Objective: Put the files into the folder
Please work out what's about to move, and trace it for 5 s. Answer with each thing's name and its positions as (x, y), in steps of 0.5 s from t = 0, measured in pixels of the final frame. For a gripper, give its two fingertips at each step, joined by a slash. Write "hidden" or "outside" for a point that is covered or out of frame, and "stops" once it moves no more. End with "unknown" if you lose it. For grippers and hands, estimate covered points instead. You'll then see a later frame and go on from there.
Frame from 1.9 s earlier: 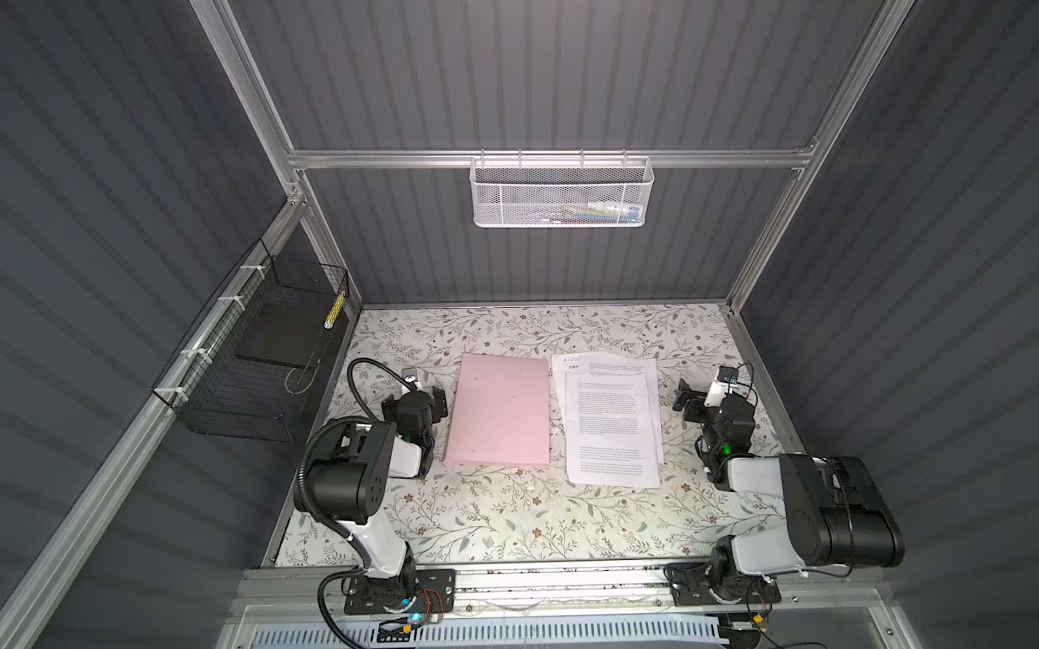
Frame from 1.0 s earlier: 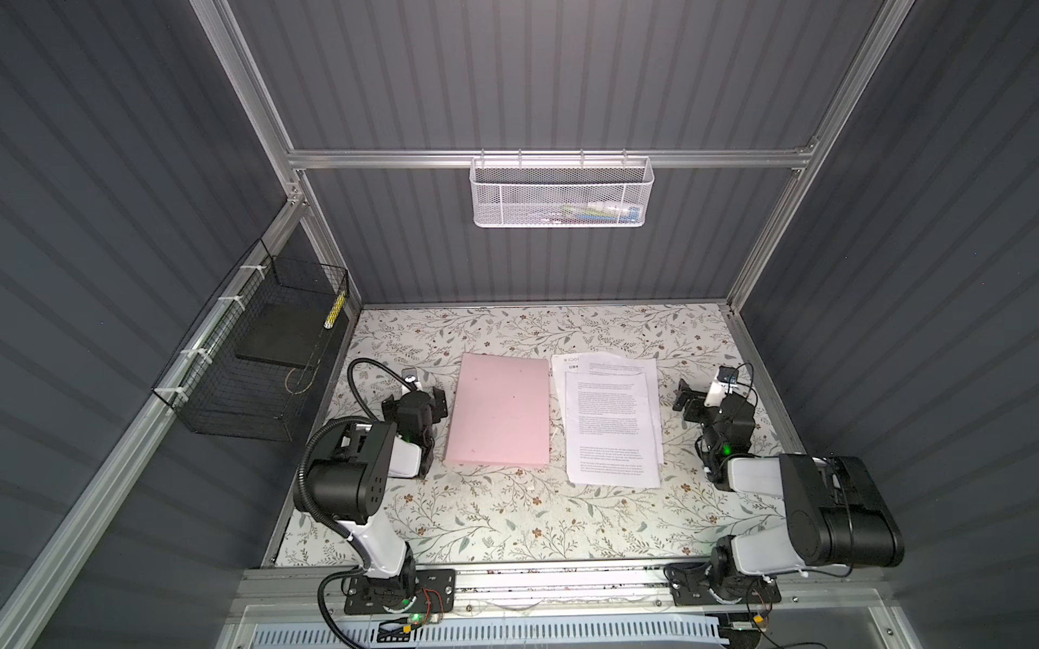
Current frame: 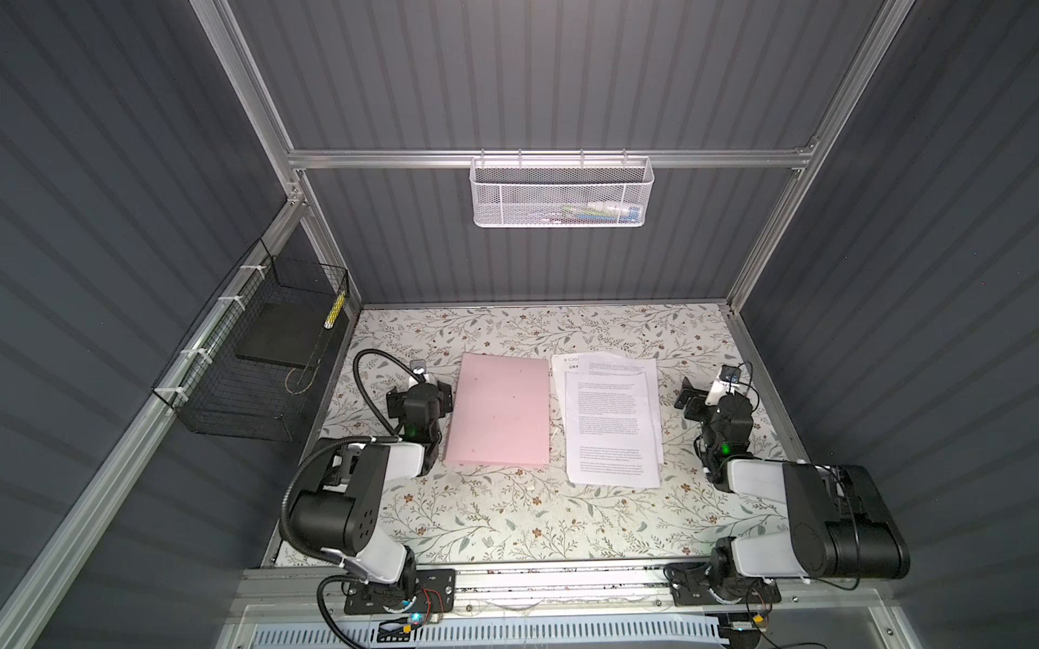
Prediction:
robot's left gripper: (396, 390)/(436, 384) (418, 362)/(457, 356) (435, 400)/(472, 392) (439, 400)/(472, 393) (441, 399)/(472, 390) (451, 403)/(480, 394) (459, 404)/(486, 394) (456, 398)/(489, 390) (493, 409)/(533, 422) (525, 446)/(557, 474) (519, 435)/(537, 446)
robot's right gripper: (685, 380)/(726, 388) (688, 348)/(727, 363) (596, 376)/(624, 387) (564, 382)/(582, 389) (546, 391)/(559, 398) (534, 397)/(547, 404) (529, 389)/(539, 396) stops

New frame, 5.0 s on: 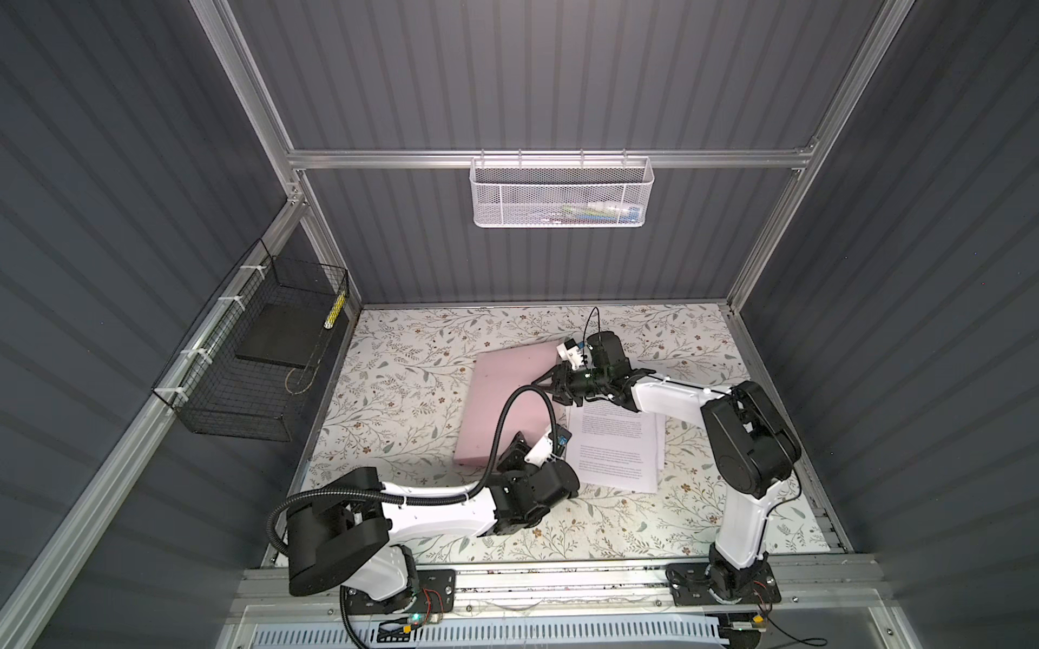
pink folder: (510, 406) (510, 402) (515, 402) (513, 404) (495, 399) (477, 399) (464, 407) (467, 398) (470, 391) stops
robot's left gripper: (519, 435)/(537, 446) (529, 436)/(530, 437) (502, 413)/(503, 414) (478, 417)/(479, 417) (449, 422)/(451, 421) (399, 441)/(415, 429) (391, 459)/(403, 447) (409, 448)/(427, 435) (419, 427)/(440, 414) (446, 408)/(465, 398) (473, 395)/(486, 389)
robot's right gripper: (531, 386)/(537, 392) (530, 385)/(536, 392) (535, 353)/(544, 369) (540, 371)/(544, 377) (540, 406)/(545, 410) (541, 410)/(545, 413) (543, 413)/(548, 416) (540, 416)/(545, 420) (538, 400)/(546, 405) (541, 389)/(551, 394) (556, 374)/(567, 379)

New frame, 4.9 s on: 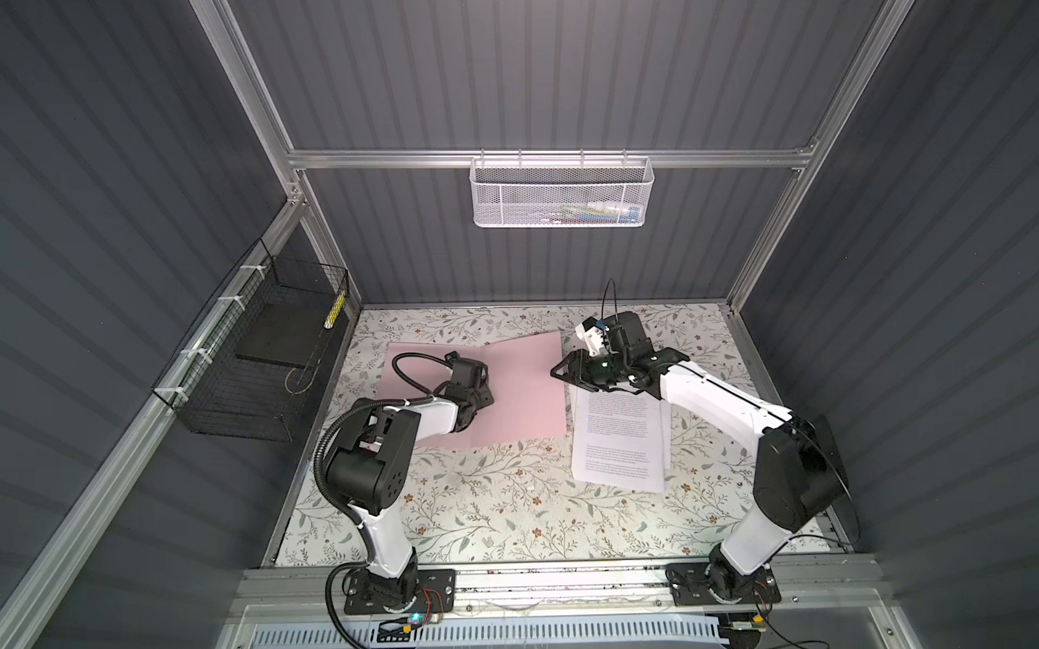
printed paper sheet: (619, 425) (619, 425) (619, 425) (619, 425) (617, 423) (614, 421) (619, 409) (584, 354) (530, 342) (491, 353) (470, 364)
robot's left gripper: (470, 396)/(484, 390) (492, 404)/(504, 398) (484, 397)/(504, 389) (484, 392)/(507, 386) (490, 394)/(511, 388) (492, 397)/(513, 392) (487, 386)/(509, 381) (448, 383)/(472, 374) (433, 394)/(460, 382) (428, 387)/(452, 372) (428, 387)/(452, 372)
robot's right gripper: (551, 373)/(562, 378) (599, 382)/(610, 389) (650, 407)/(666, 419) (651, 420)/(667, 431) (644, 425)/(655, 433) (645, 428)/(648, 430) (648, 408)/(648, 409) (619, 336)/(619, 336) (544, 335)/(545, 336) (504, 347)/(505, 347) (490, 353)/(490, 354)

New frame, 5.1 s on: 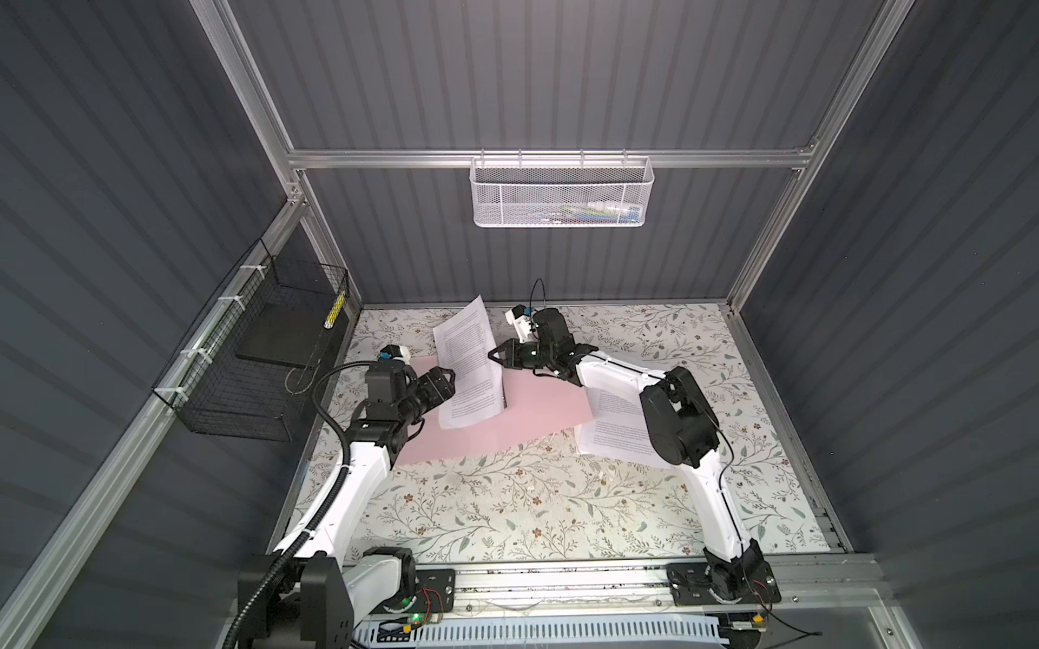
printed paper sheet: (468, 365) (458, 370) (448, 382) (440, 390) (438, 392) (435, 400) (433, 406) stops
robot's left gripper: (428, 388)/(452, 373) (428, 392)/(452, 378) (429, 392)/(452, 378) (428, 394)/(451, 380) (428, 396)/(451, 382) (428, 399)/(451, 385) (428, 400)/(451, 385) (428, 404)/(451, 390) (430, 408)/(452, 394) (433, 408)/(457, 395) (435, 396)/(459, 384)
robot's right gripper: (488, 356)/(488, 356) (478, 360)/(478, 361) (469, 382)/(470, 382) (463, 384)/(464, 384) (464, 384)/(464, 385) (462, 397)/(462, 397) (461, 400)/(461, 400) (457, 399)/(464, 402) (487, 359)/(501, 362) (482, 356)/(492, 357) (470, 364)/(480, 365)

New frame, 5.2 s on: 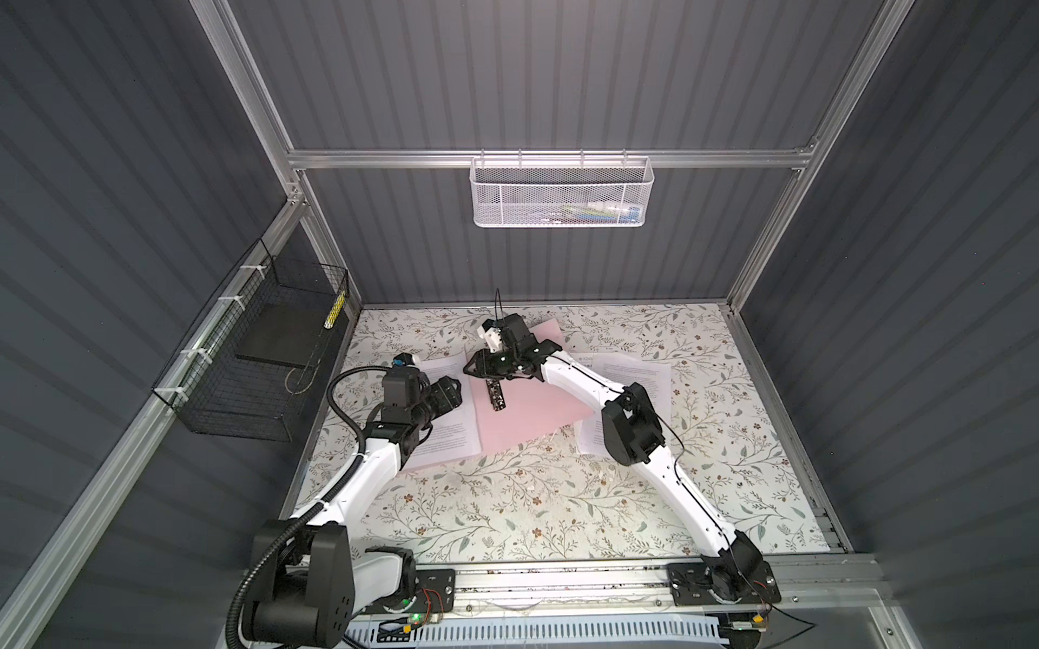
robot's left gripper: (435, 396)/(459, 384) (435, 398)/(459, 386) (436, 402)/(459, 390) (435, 410)/(458, 397) (436, 415)/(459, 402) (438, 416)/(461, 404) (439, 419)/(461, 407) (439, 423)/(461, 410) (438, 424)/(461, 411) (436, 425)/(457, 413) (462, 408)/(483, 401)
robot's right gripper: (463, 371)/(473, 372) (472, 377)/(482, 377) (490, 390)/(499, 388) (490, 382)/(498, 383) (475, 368)/(482, 370) (481, 376)/(489, 379) (478, 377)/(487, 379) (477, 381)/(477, 382) (469, 381)/(470, 381) (484, 370)/(497, 374) (606, 390)/(614, 393)

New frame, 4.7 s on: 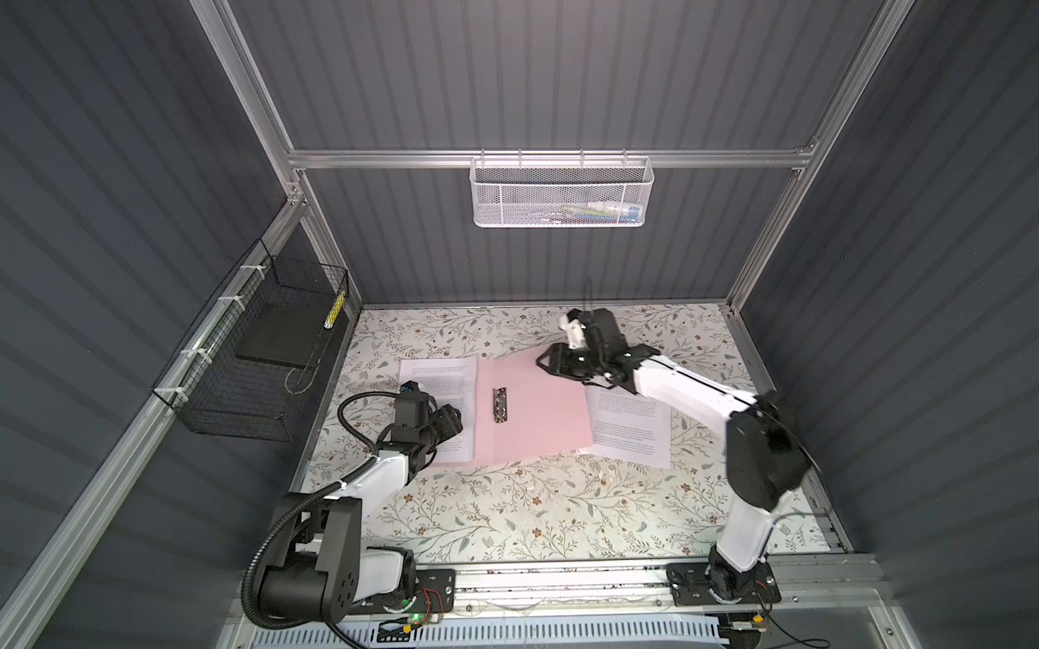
robot's left gripper: (439, 425)/(459, 414) (467, 413)/(484, 407) (461, 439)/(474, 434) (461, 440)/(474, 435) (462, 443)/(472, 438) (463, 441)/(470, 437) (463, 438)/(469, 435) (458, 436)/(464, 433) stops
robot's right gripper: (535, 362)/(548, 366) (598, 393)/(600, 393) (509, 406)/(514, 406) (494, 413)/(499, 413) (494, 420)/(498, 420) (495, 421)/(496, 421) (499, 419)/(499, 419) (502, 419)/(503, 419) (501, 415)/(508, 415) (511, 413)/(516, 414) (609, 386)/(621, 392)

